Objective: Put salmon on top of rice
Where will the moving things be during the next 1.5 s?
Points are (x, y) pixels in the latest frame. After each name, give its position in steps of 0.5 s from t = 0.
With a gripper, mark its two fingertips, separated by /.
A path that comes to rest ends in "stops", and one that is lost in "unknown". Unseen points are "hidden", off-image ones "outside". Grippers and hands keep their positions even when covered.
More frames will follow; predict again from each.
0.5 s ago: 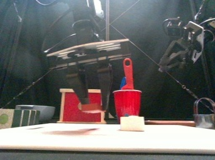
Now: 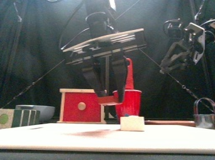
toy salmon slice: (109, 101) (120, 105) (126, 100) (128, 109)
left gripper: (102, 99)/(120, 103) (113, 103)/(131, 106) (120, 99)/(137, 101) (121, 108)/(139, 111)

